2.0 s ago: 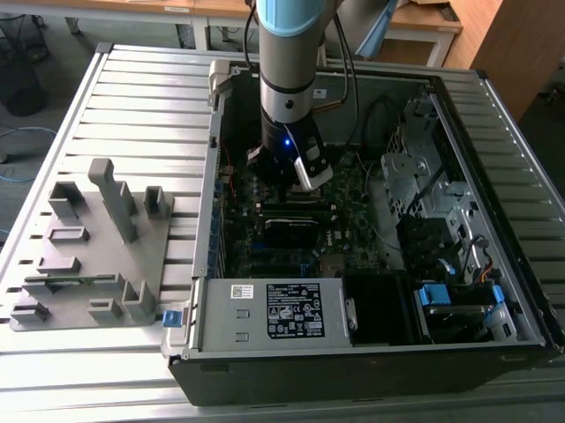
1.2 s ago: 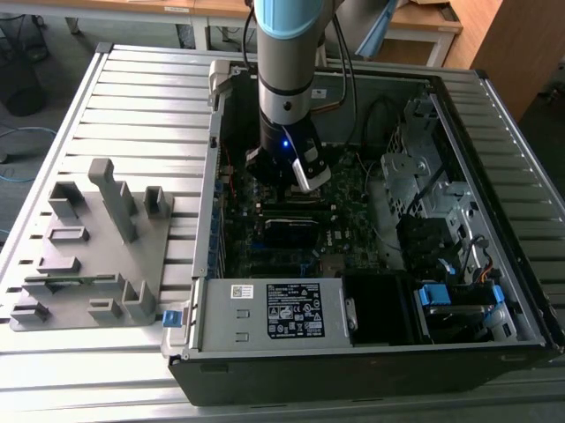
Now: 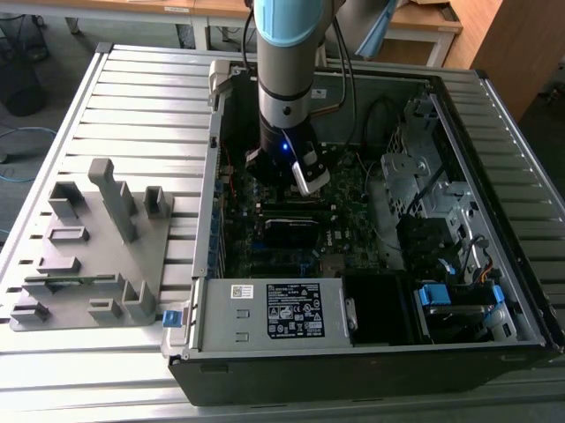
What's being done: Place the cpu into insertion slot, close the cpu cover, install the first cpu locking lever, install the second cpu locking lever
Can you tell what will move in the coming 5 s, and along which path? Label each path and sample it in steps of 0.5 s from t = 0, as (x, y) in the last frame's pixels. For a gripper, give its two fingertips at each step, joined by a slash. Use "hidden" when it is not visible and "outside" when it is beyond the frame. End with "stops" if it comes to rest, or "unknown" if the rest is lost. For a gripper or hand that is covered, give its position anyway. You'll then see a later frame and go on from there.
black robot gripper: (279, 202)/(282, 202) (278, 202)/(282, 202) (277, 202)/(280, 202) (276, 203)/(279, 203) (275, 203)/(279, 203) (275, 203)/(278, 203) (275, 199)/(278, 199) (275, 195)/(278, 195) (275, 191)/(278, 191) (275, 190)/(279, 190) (280, 189)/(284, 189)

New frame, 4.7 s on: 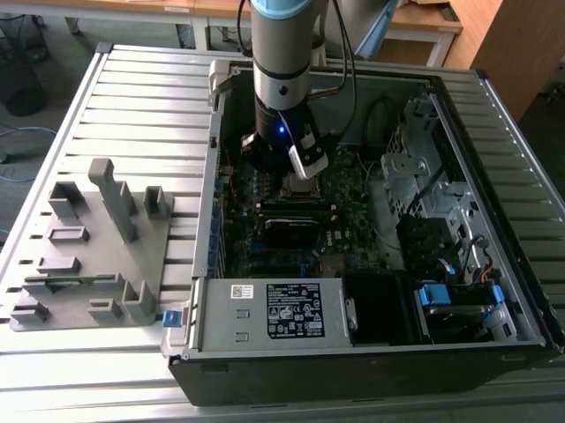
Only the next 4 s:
black robot gripper: (275, 189)/(279, 189) (284, 189)/(287, 189) (290, 189)/(294, 189) (294, 188)/(298, 188) (299, 187)/(302, 187) (302, 185)/(305, 185) (301, 181)/(305, 181) stops

